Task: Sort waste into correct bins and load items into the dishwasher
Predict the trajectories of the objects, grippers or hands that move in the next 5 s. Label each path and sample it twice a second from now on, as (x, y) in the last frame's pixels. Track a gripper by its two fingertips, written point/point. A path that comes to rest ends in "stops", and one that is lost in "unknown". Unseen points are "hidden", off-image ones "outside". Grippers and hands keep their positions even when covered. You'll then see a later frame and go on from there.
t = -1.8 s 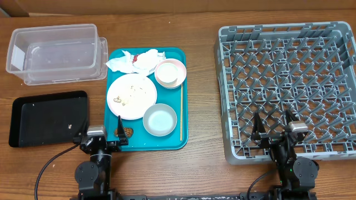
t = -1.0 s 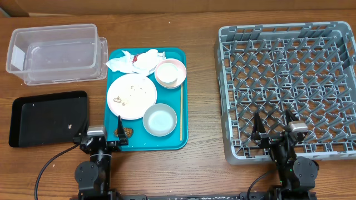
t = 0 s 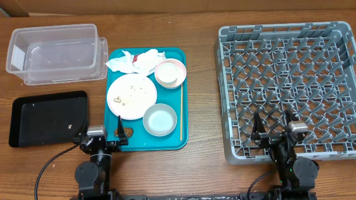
robot's left gripper: (88, 119)/(119, 117) (88, 119)/(119, 117) (88, 119)/(119, 117) (88, 119)/(119, 117) (88, 119)/(119, 117) (123, 117)/(143, 124) (118, 122)/(139, 118) (123, 140)/(144, 126) (114, 141)/(133, 124) (115, 141)/(130, 119) (118, 134)/(125, 124)

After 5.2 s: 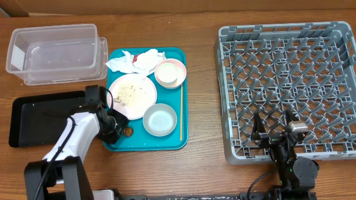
brown food scrap: (124, 132) (123, 133) (123, 134) (112, 112) hidden hidden hidden (39, 127) stops
robot's left gripper: (120, 136)/(126, 125) (122, 135)/(127, 129) (122, 138)/(126, 131) (113, 115)/(116, 110) (63, 117)/(65, 110) (45, 140)/(50, 111) (68, 123)/(81, 98) (122, 96)/(146, 87) (136, 85)/(136, 85) (138, 99)/(138, 99) (143, 109)/(143, 109)

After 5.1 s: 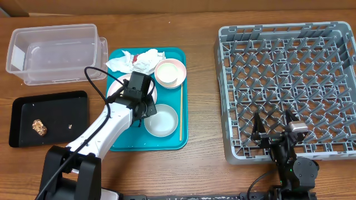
pale pink plate: (132, 96) (132, 96) (132, 96) (132, 96) (133, 97) (135, 97) (135, 98) (134, 98) (130, 102) (127, 104) (117, 98)
grey bowl: (161, 120) (167, 124) (167, 124) (167, 124) (167, 124) (167, 125) stops
robot's left gripper: (144, 109)/(144, 109) (151, 113)/(151, 113) (142, 99)/(152, 97) (143, 101)/(155, 100) (147, 101)/(158, 101) (147, 103)/(157, 103) (152, 101)/(162, 101) (153, 106)/(161, 106) (154, 106)/(155, 106) (151, 101)/(151, 101) (143, 95)/(143, 95)

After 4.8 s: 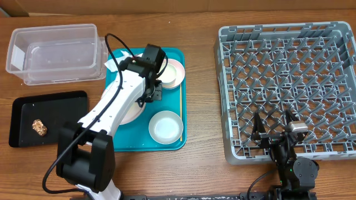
pale pink plate: (125, 102) (105, 94) (86, 93) (67, 104) (62, 101) (55, 102) (50, 100) (52, 96) (52, 98) (51, 104) (65, 104)
rice and crumbs: hidden hidden hidden (63, 113) (60, 115) (58, 120) stops
robot's left gripper: (147, 97)/(147, 97) (136, 88)/(136, 88) (104, 82)/(104, 82) (81, 84)/(81, 84) (65, 81)/(65, 81) (54, 83)/(54, 83) (45, 84)/(45, 84) (47, 81)/(47, 80) (46, 82)/(46, 82) (40, 88)/(40, 88) (56, 87)/(56, 87)

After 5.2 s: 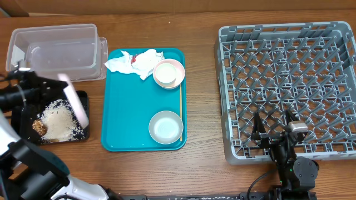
pale pink plate: (73, 101) (117, 99) (128, 101) (132, 103) (131, 106) stops
large crumpled white napkin: (147, 62) (147, 62) hidden hidden (147, 62) (147, 62) (147, 62) (147, 62) (147, 63) (147, 65) (146, 43)
red wrapper: (137, 58) (137, 58) hidden hidden (137, 58) hidden hidden hidden hidden (151, 54) (147, 30)
robot's left gripper: (71, 83)/(71, 83) (128, 87)/(128, 87) (160, 92)/(160, 92) (155, 99)/(155, 99) (149, 102)/(160, 101) (129, 54)/(155, 44) (126, 55)/(150, 48) (122, 64)/(145, 59) (126, 65)/(149, 60) (139, 67)/(139, 66) (133, 45)/(133, 45)

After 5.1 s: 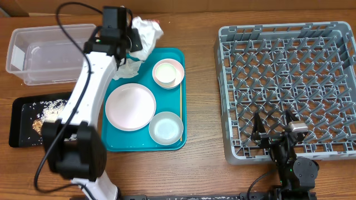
large crumpled white napkin: (145, 38) (88, 20) (78, 39) (80, 56) stops
red wrapper: (146, 24) hidden hidden hidden (56, 54) stops
small crumpled white napkin: (125, 68) (125, 68) (125, 68) (125, 68) (125, 68) (125, 68) (125, 68) hidden (32, 63) hidden hidden
robot's left gripper: (129, 38)/(129, 38) (67, 30)/(67, 30) (39, 53)/(56, 40) (85, 35)/(106, 25) (126, 60)/(147, 57) (120, 71)/(143, 69) (128, 70)/(130, 70) (108, 14)/(108, 14) (44, 31)/(63, 22) (40, 39)/(66, 21) (14, 50)/(41, 31)

